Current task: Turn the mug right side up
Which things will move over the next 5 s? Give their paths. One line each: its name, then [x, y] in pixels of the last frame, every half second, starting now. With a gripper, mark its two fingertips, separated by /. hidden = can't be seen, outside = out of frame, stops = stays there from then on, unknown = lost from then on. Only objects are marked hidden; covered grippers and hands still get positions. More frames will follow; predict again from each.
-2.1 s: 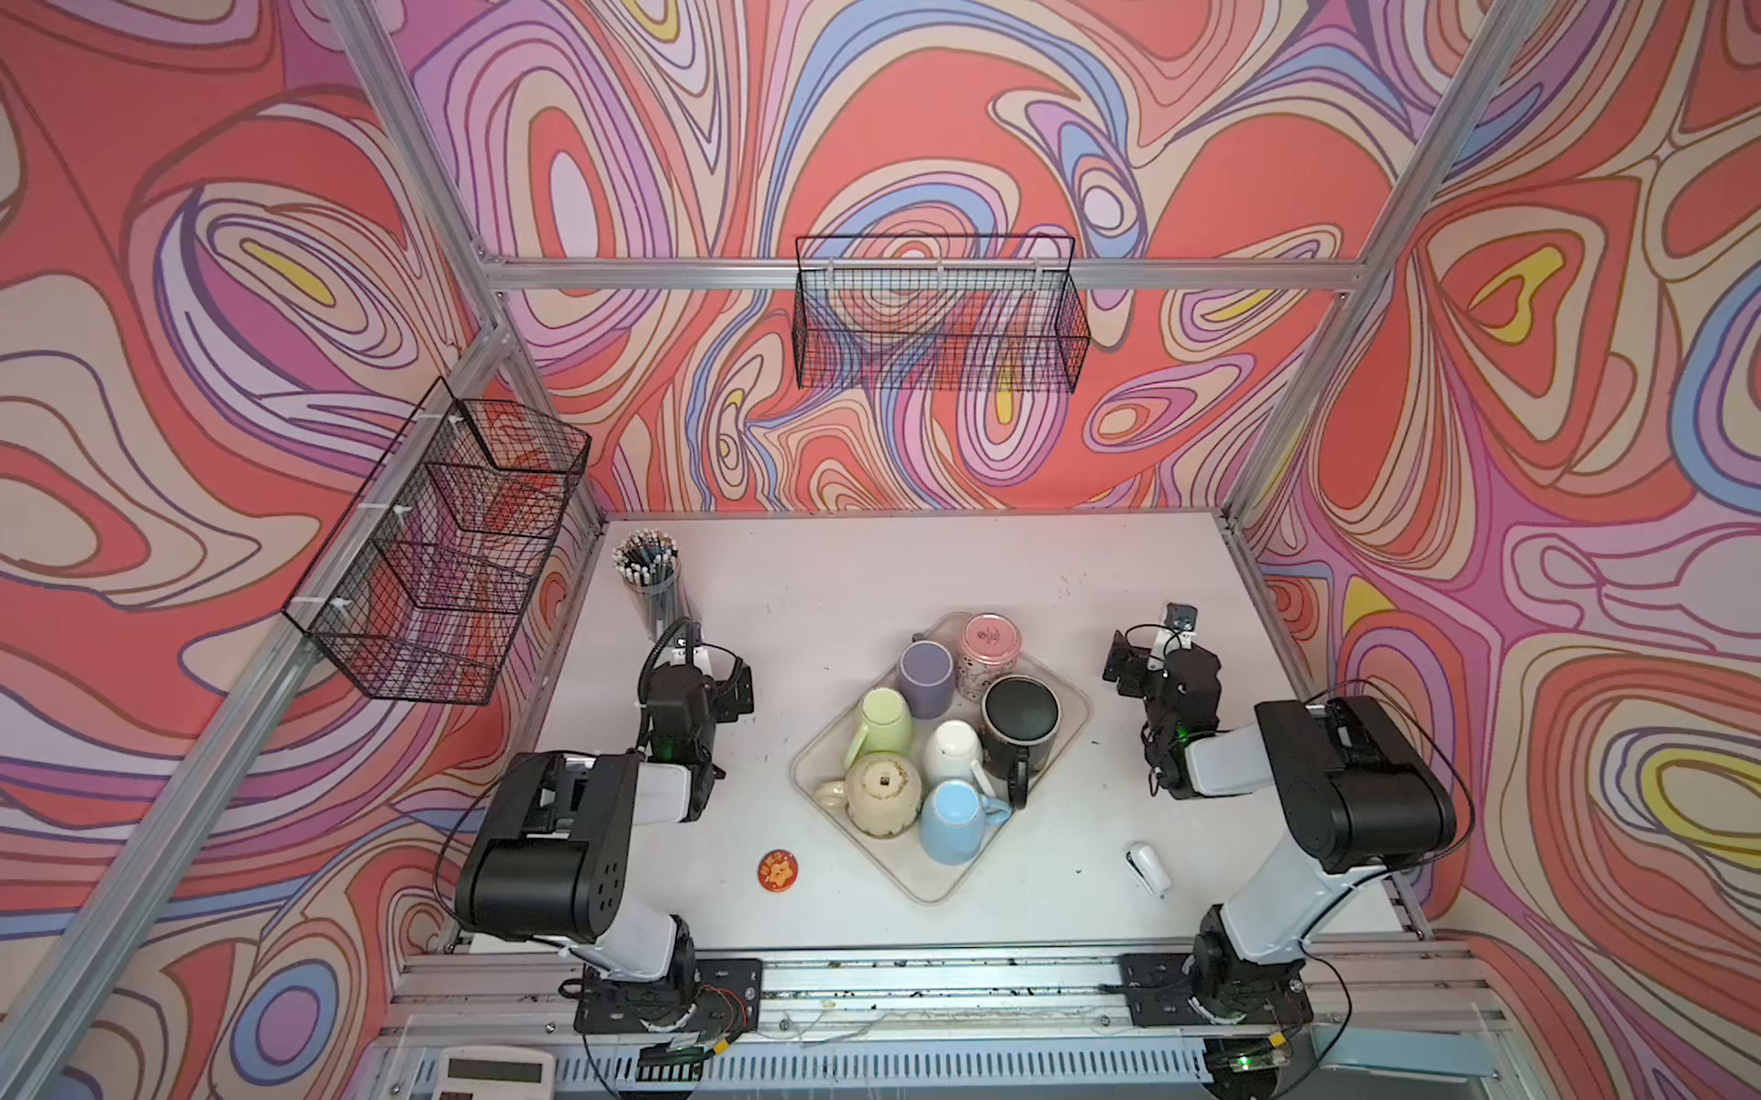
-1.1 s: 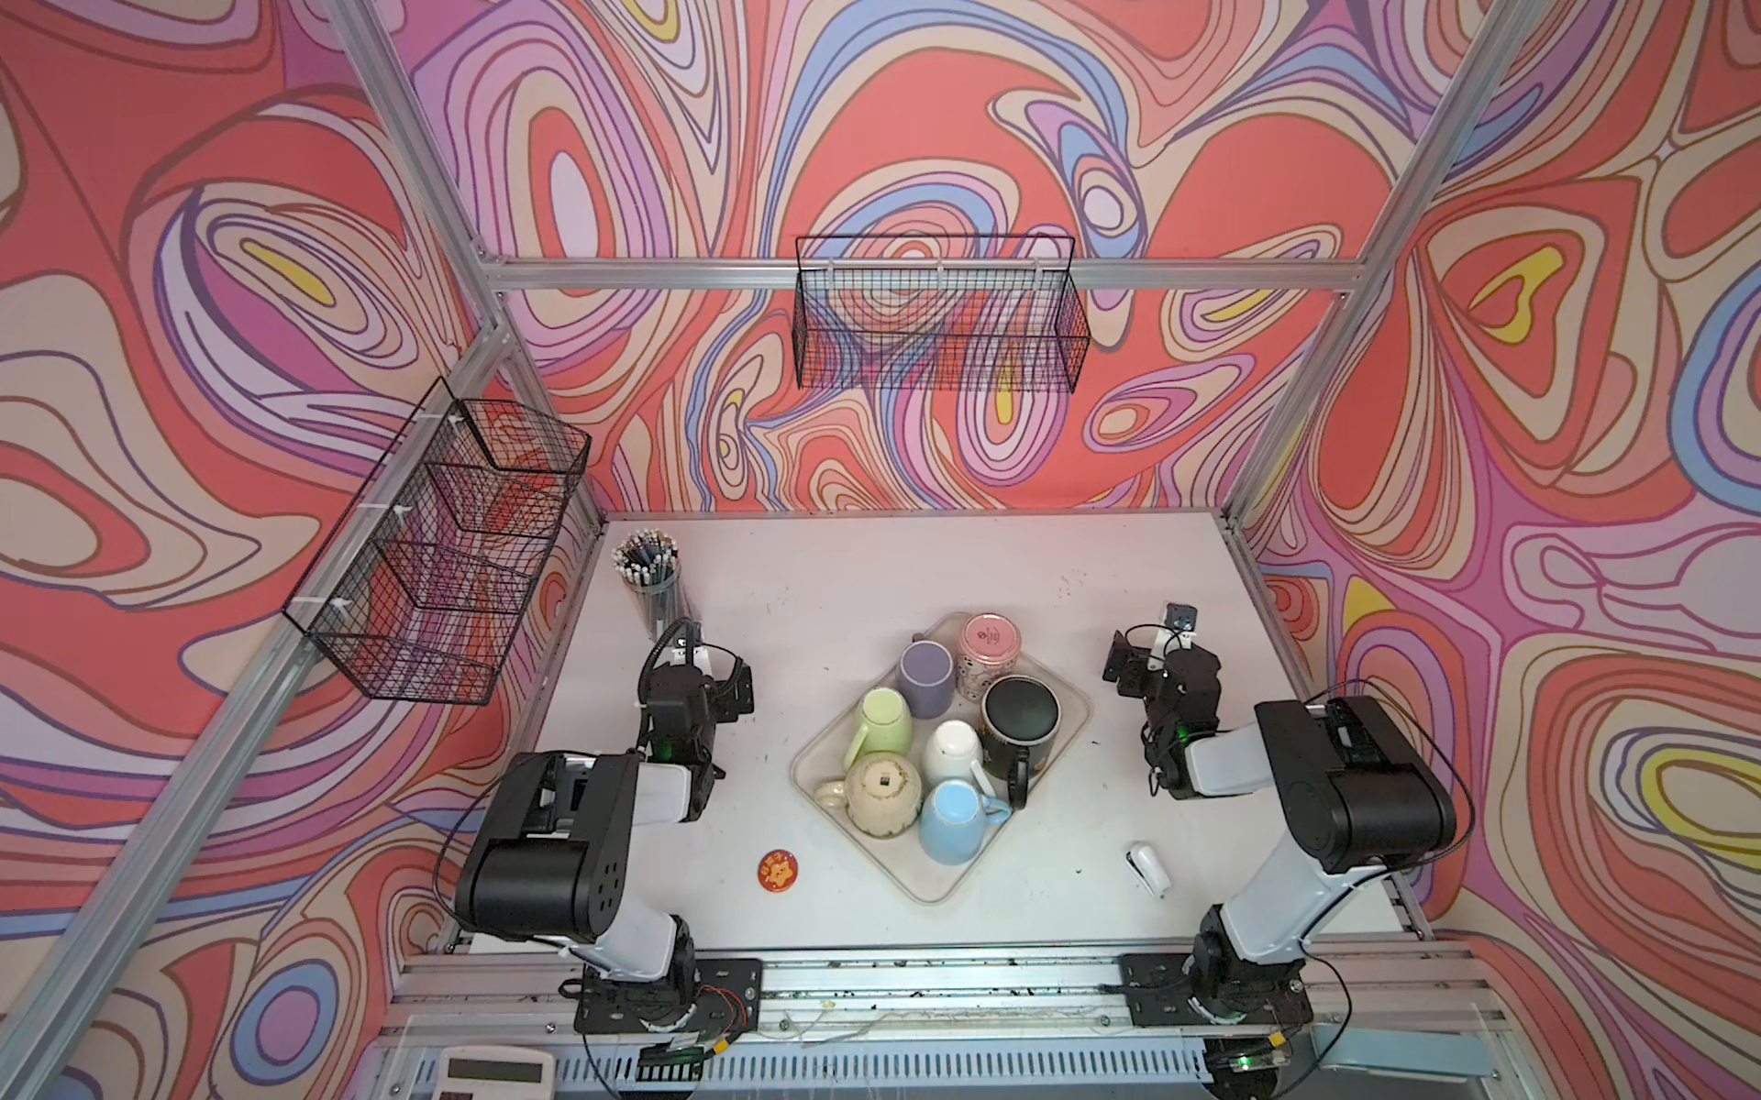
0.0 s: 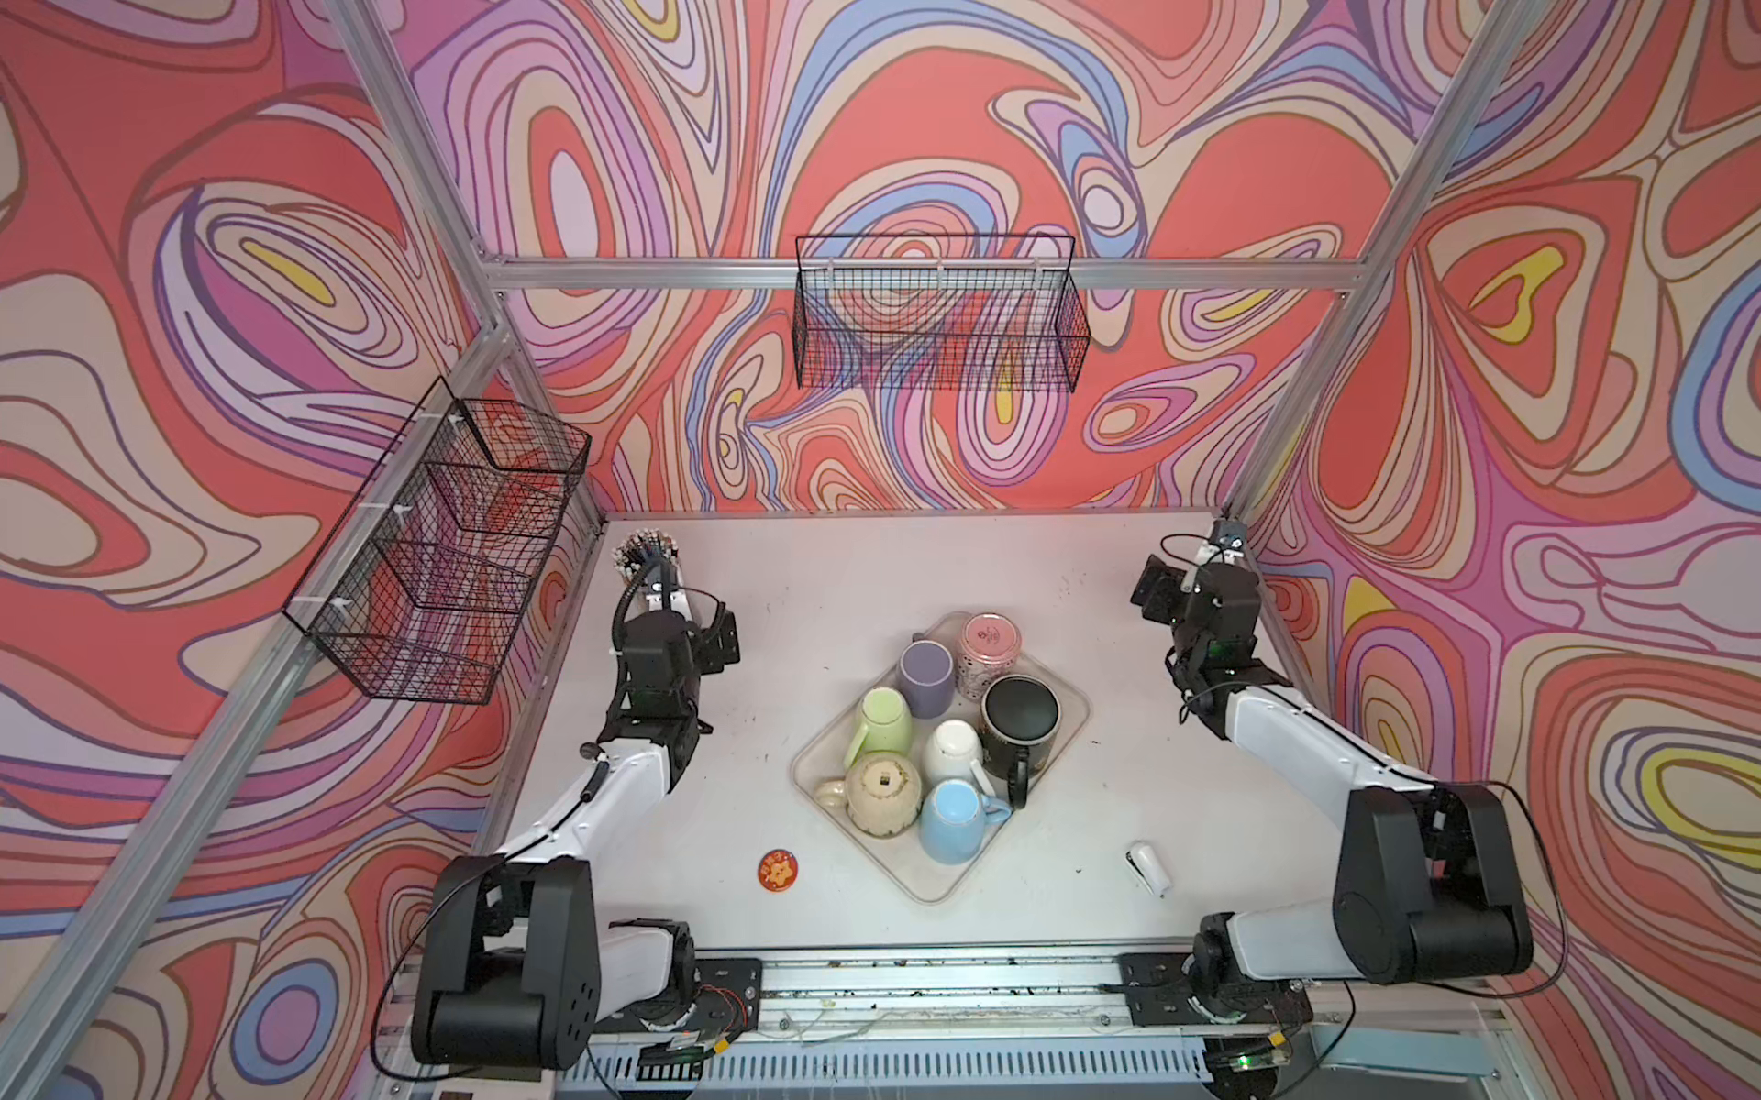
robot's left gripper: [649, 618]/[722, 611] [688, 592]/[767, 587] [782, 665]/[836, 684] [814, 713]/[854, 734] [832, 730]/[859, 748] [843, 735]/[870, 752] [847, 735]/[866, 748] [850, 736]/[859, 742] [847, 730]/[856, 736] [840, 733]/[852, 740] [833, 735]/[855, 748]
robot's right gripper: [1151, 560]/[1210, 576] [1077, 575]/[1136, 579] [1045, 640]/[1101, 636] [1034, 661]/[1084, 659] [1023, 652]/[1071, 651] stops

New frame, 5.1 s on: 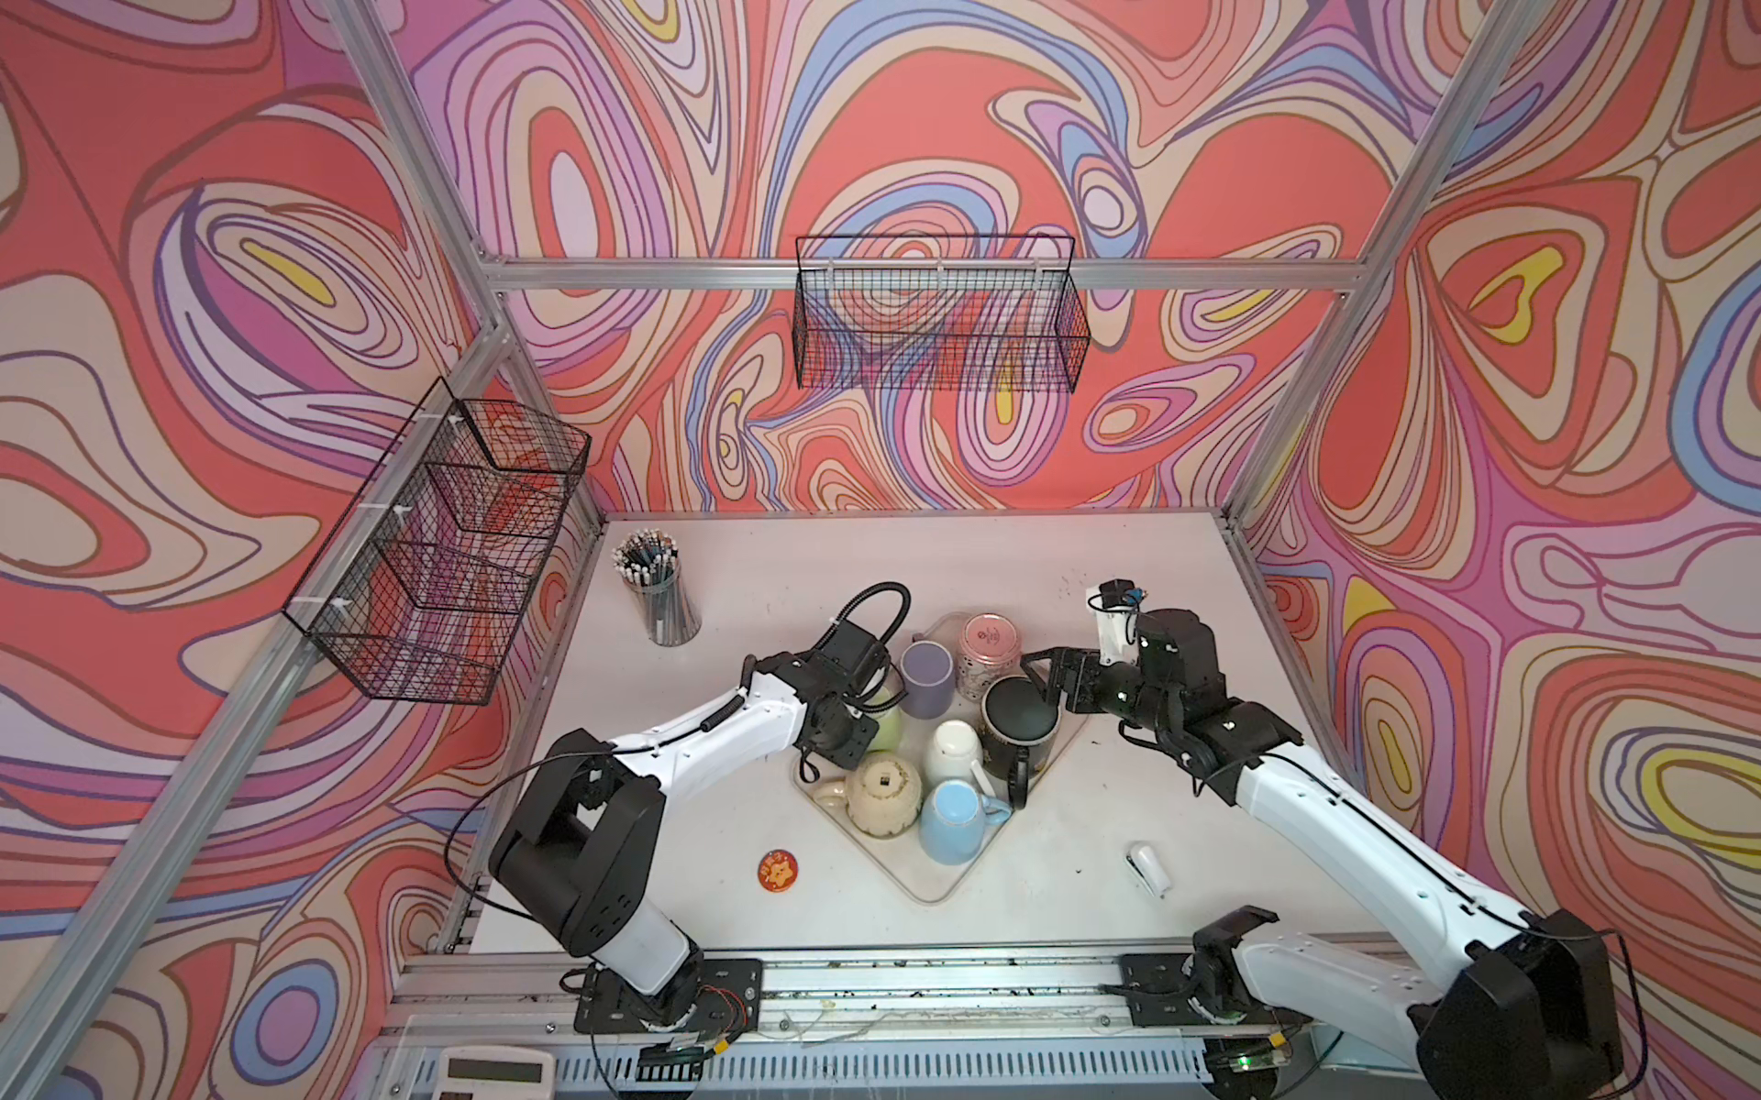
light green mug: [875, 723] [878, 723] [878, 718] [896, 661] [922, 583] [928, 540] [929, 506] [930, 484] stops
robot's left gripper: [834, 736]/[854, 748] [842, 741]/[851, 746] [840, 734]/[849, 740] [854, 682]/[863, 688] [898, 625]/[907, 628] [917, 545]/[924, 546] [927, 531]/[931, 530] [929, 535]/[933, 534] [930, 534]/[934, 533] [929, 531]/[933, 530] [932, 543]/[944, 541]
robot's right gripper: [1022, 660]/[1068, 662] [1021, 661]/[1067, 662] [1017, 664]/[1062, 665] [1005, 662]/[1043, 659] [988, 663]/[1005, 648] [971, 628]/[972, 616] [957, 561]/[951, 550] [945, 533]/[940, 528] stops

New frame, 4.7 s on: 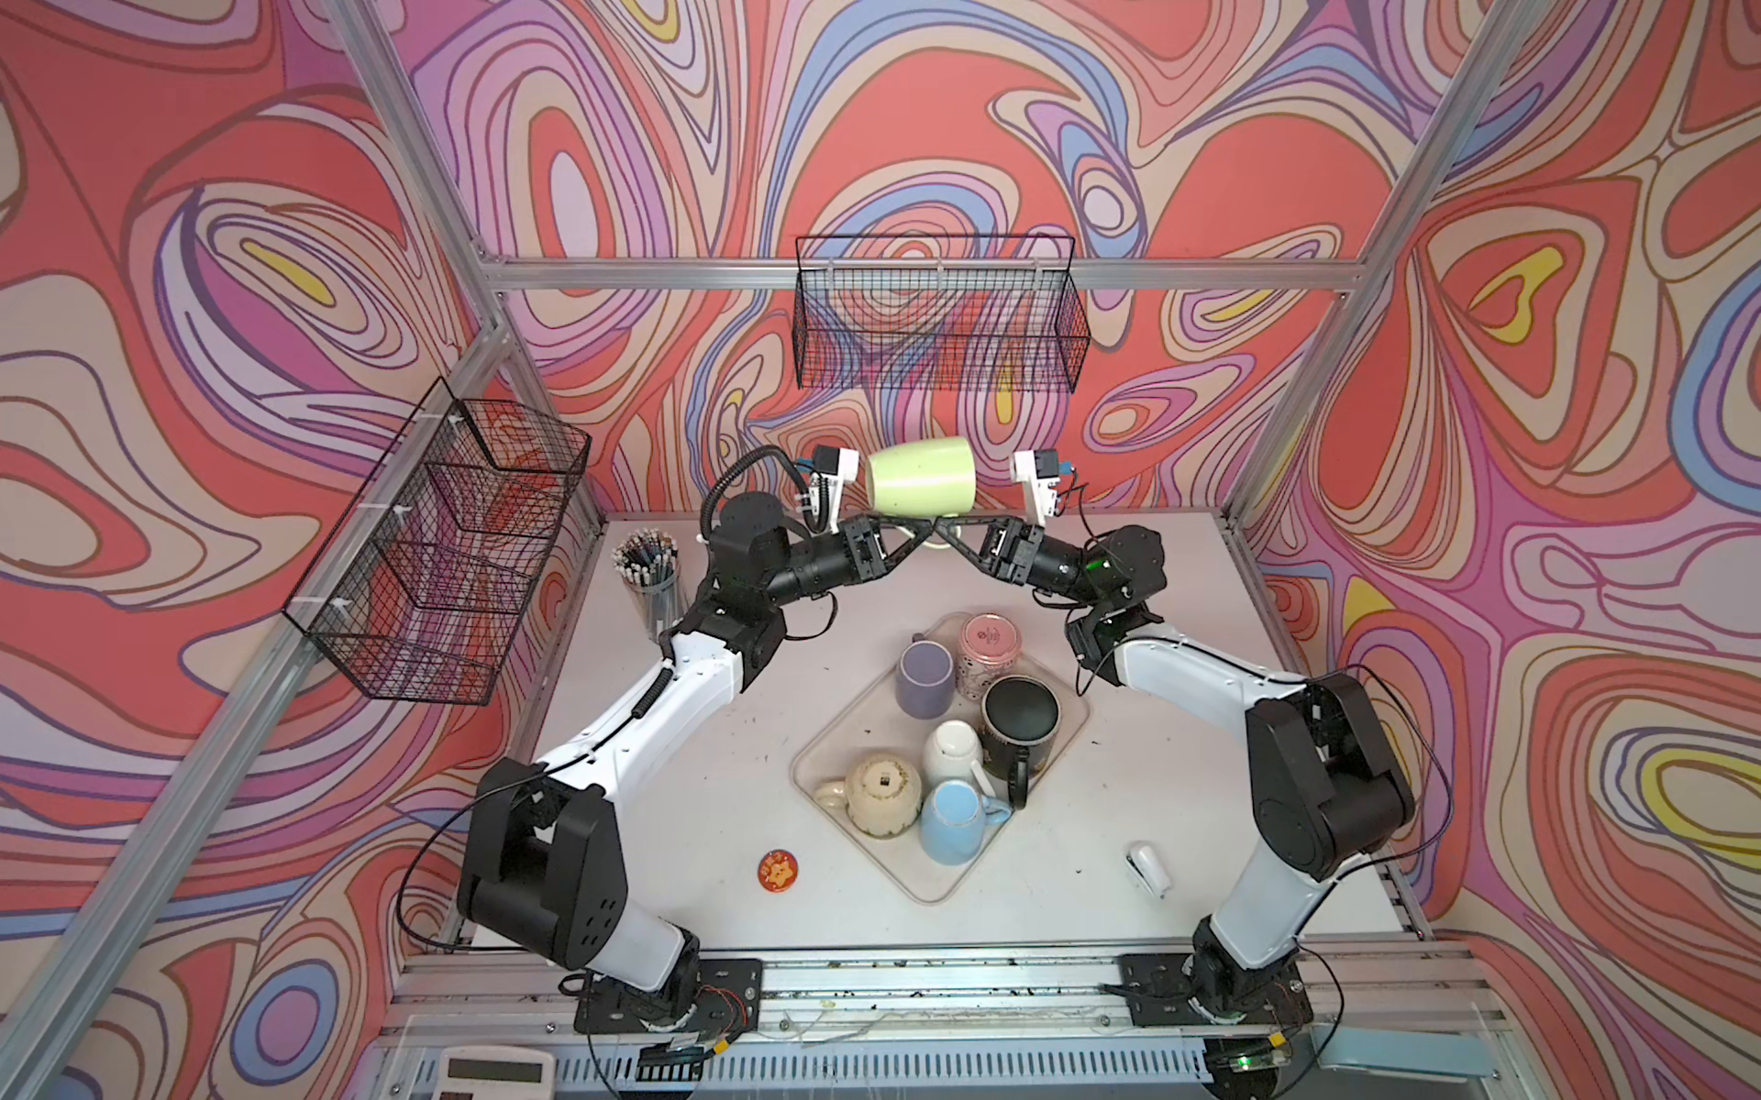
light green mug: [922, 481] [925, 492] [973, 504] [1037, 532] [1093, 532] [1124, 535] [1149, 540] [1167, 546] [1157, 550] stops
robot's left gripper: [929, 531]/[933, 530] [930, 553]/[945, 550] [906, 580]/[941, 580] [846, 631]/[902, 634] [811, 680]/[873, 689] [792, 700]/[857, 709] stops
robot's right gripper: [938, 523]/[936, 523] [945, 530]/[944, 530] [986, 533]/[986, 535] [1048, 556]/[1051, 559] [1095, 557]/[1098, 561] [1131, 546]/[1135, 549] [1152, 547]/[1156, 549] [1165, 559]/[1171, 560] [1159, 573]/[1164, 574] [1149, 584]/[1170, 585] [1157, 553]/[1188, 557]

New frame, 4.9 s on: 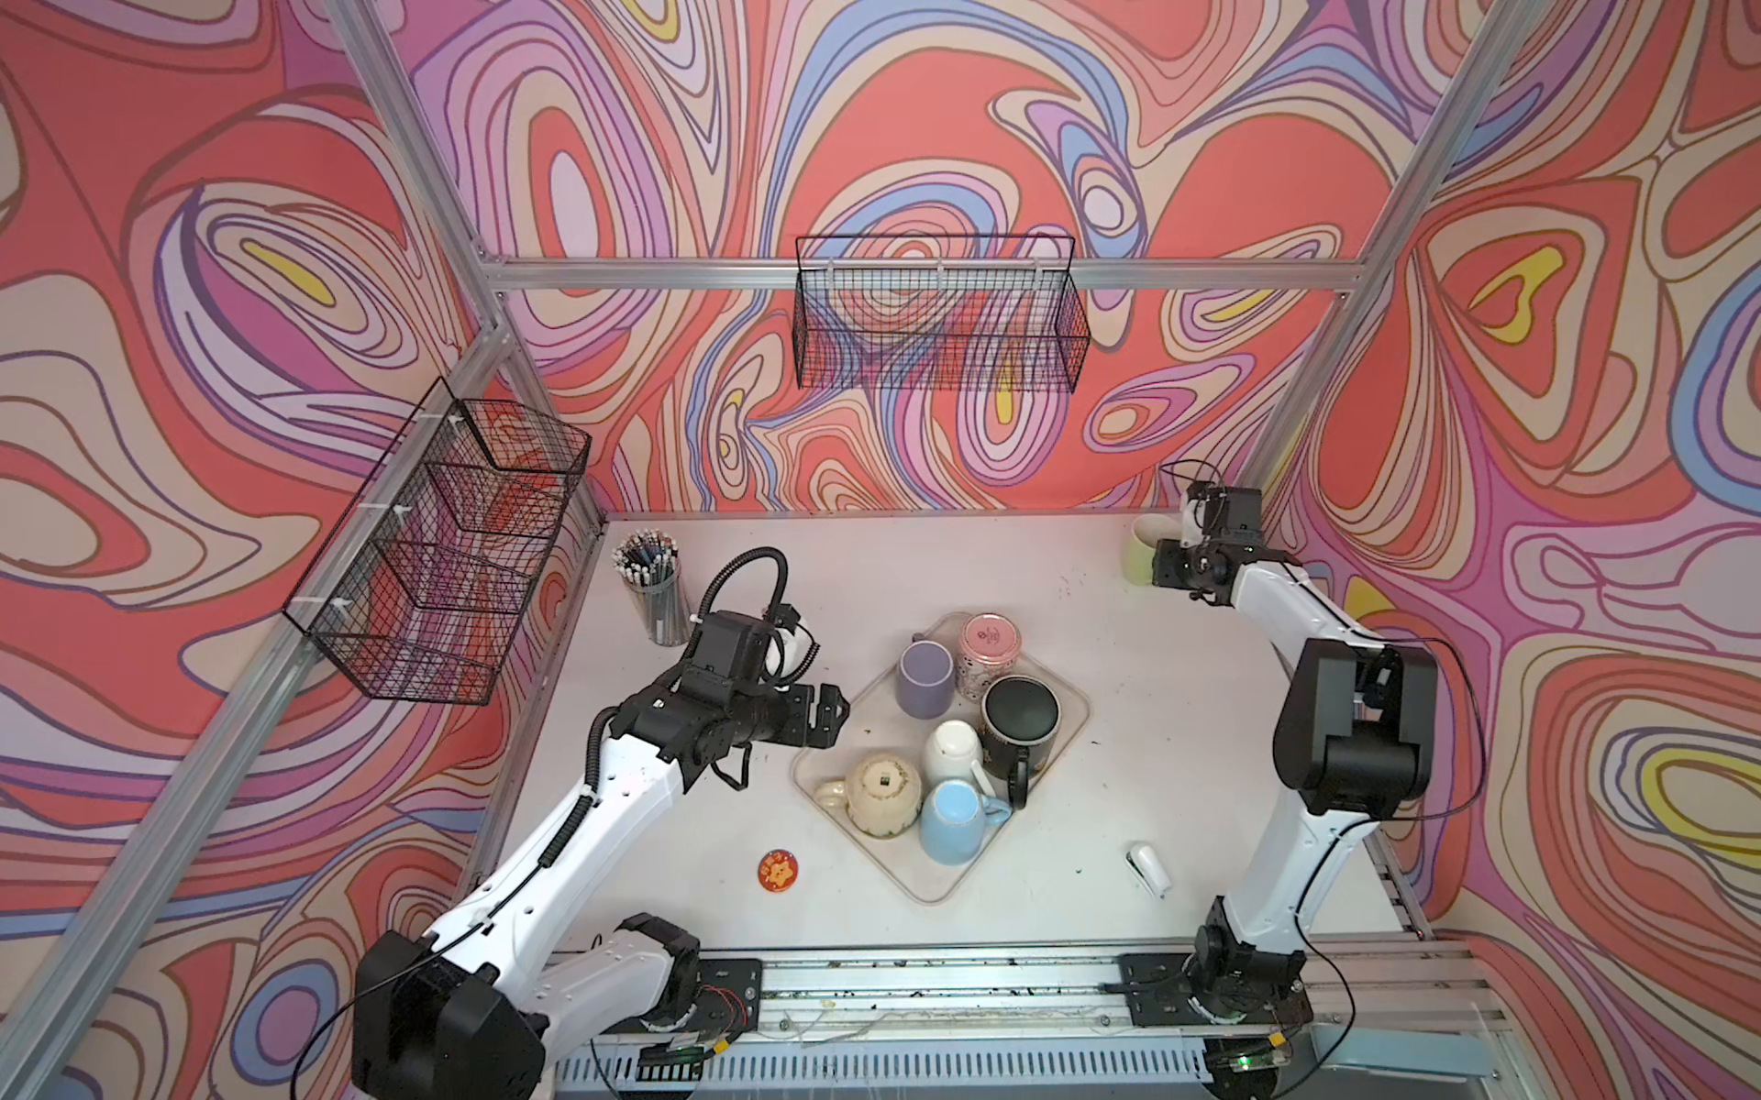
robot's left gripper: [785, 702]/[848, 711] [806, 723]/[833, 725] [819, 756]/[840, 759] [814, 776]/[840, 781] [820, 767]/[837, 769] [830, 785]/[841, 786] [821, 810]/[831, 810] [826, 817]/[836, 818] [826, 799]/[842, 800] [828, 788]/[862, 799] [840, 803]/[875, 819]
robot's right gripper: [1154, 563]/[1185, 566] [1103, 560]/[1136, 562] [1033, 648]/[1060, 641] [1013, 734]/[1029, 728] [942, 805]/[942, 805] [900, 813]/[900, 813] [880, 808]/[880, 808] [862, 786]/[862, 786] [876, 765]/[876, 765] [904, 713]/[923, 705] [985, 690]/[1008, 685]

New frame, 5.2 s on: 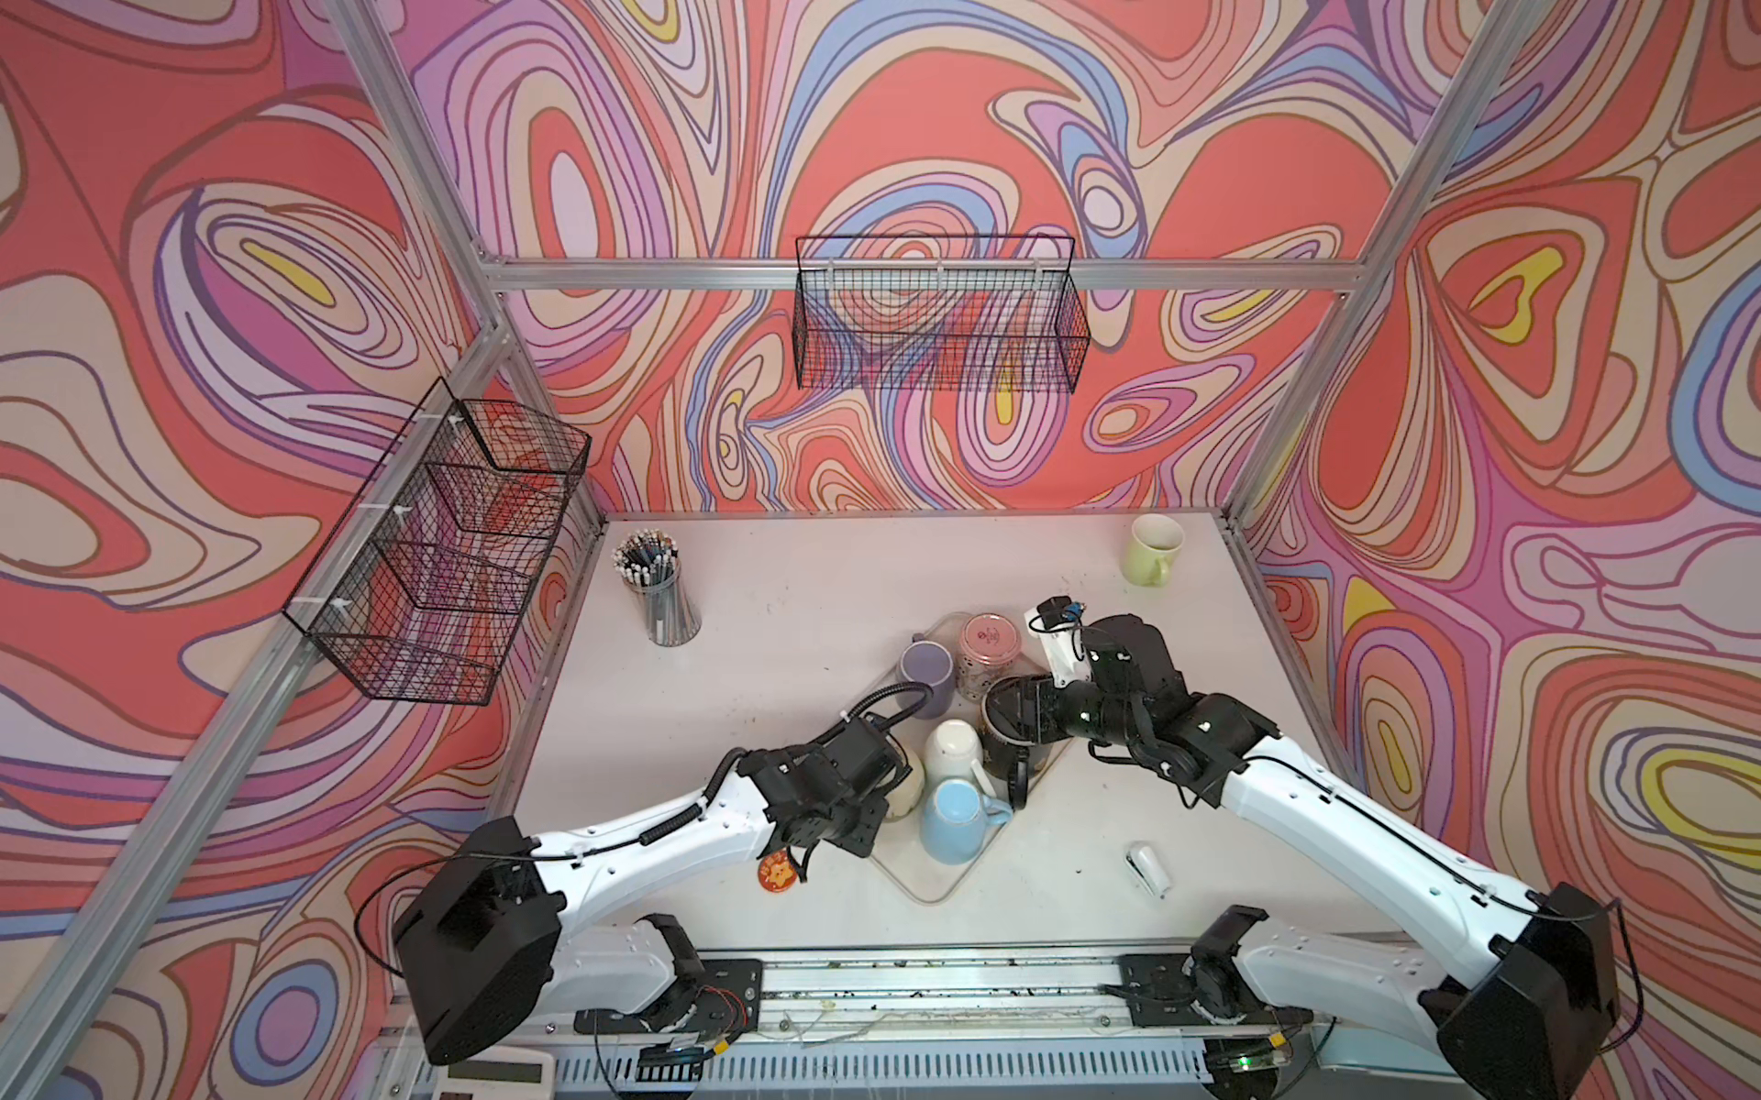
round beige mug: [886, 781] [883, 778] [883, 773] [875, 737] [885, 682] [896, 627] [905, 587] [914, 558] [923, 528] [923, 513] [922, 509]
robot's left gripper: [846, 808]/[875, 822] [855, 809]/[868, 816] [856, 804]/[867, 810] [850, 775]/[862, 779] [860, 733]/[872, 734] [878, 673]/[887, 672] [906, 637]/[912, 633] [917, 585]/[922, 581] [921, 573]/[925, 568] [920, 561]/[923, 556] [922, 558]/[925, 553]
robot's right gripper: [989, 697]/[1013, 692] [992, 696]/[1016, 692] [990, 703]/[1013, 699] [999, 699]/[1021, 698] [989, 700]/[1004, 700] [983, 698]/[995, 696] [973, 674]/[976, 674] [947, 614]/[943, 620] [937, 570]/[932, 576] [932, 555]/[927, 561] [929, 551]/[925, 556]

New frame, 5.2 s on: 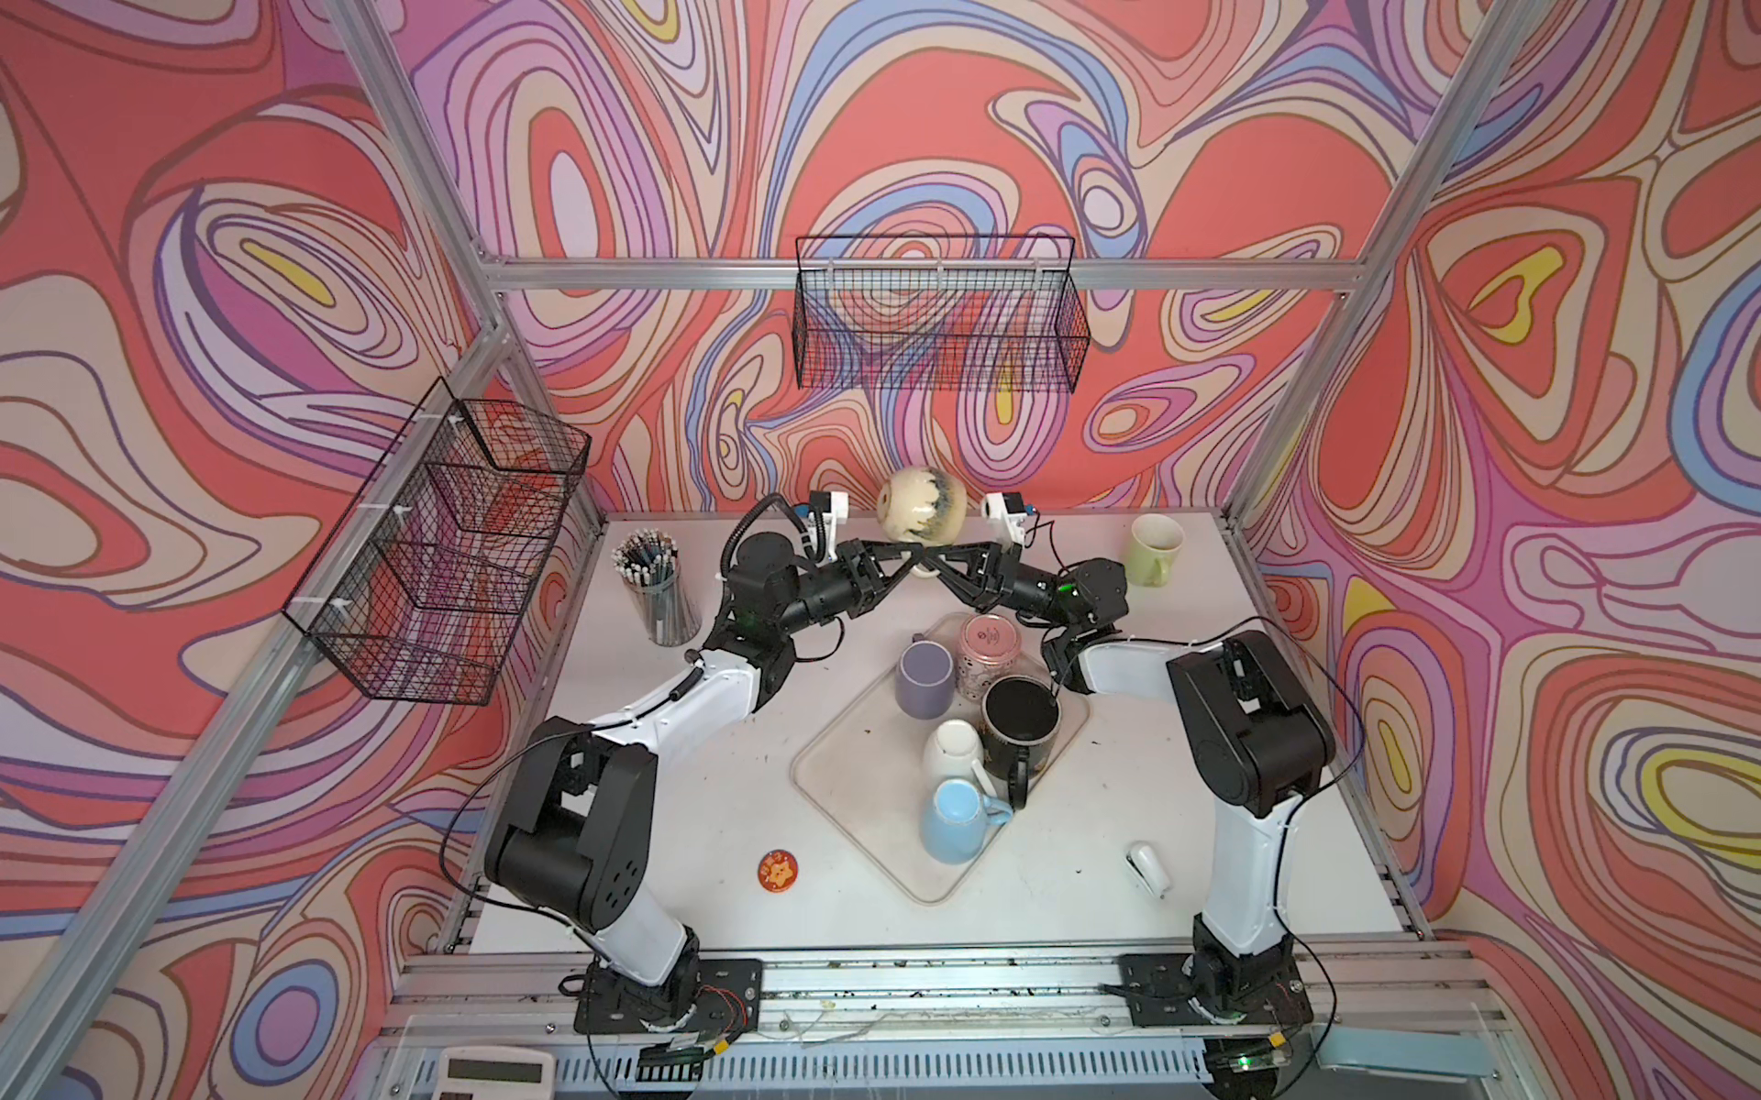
round beige mug: [922, 509] [925, 510] [955, 510] [998, 516] [1038, 529] [1059, 552] [1073, 564] [1090, 562] stops
robot's left gripper: [921, 557]/[925, 552] [913, 570]/[923, 561] [892, 594]/[925, 579] [877, 613]/[918, 603] [860, 641]/[909, 636] [845, 645]/[895, 644] [842, 667]/[890, 665] [837, 675]/[887, 673] stops
robot's right gripper: [928, 552]/[925, 555] [928, 550]/[926, 553] [959, 557]/[957, 561] [1001, 555]/[1001, 560] [1045, 562]/[1048, 566] [1054, 585]/[1057, 589] [1071, 586]/[1076, 590] [1091, 587]/[1097, 590] stops

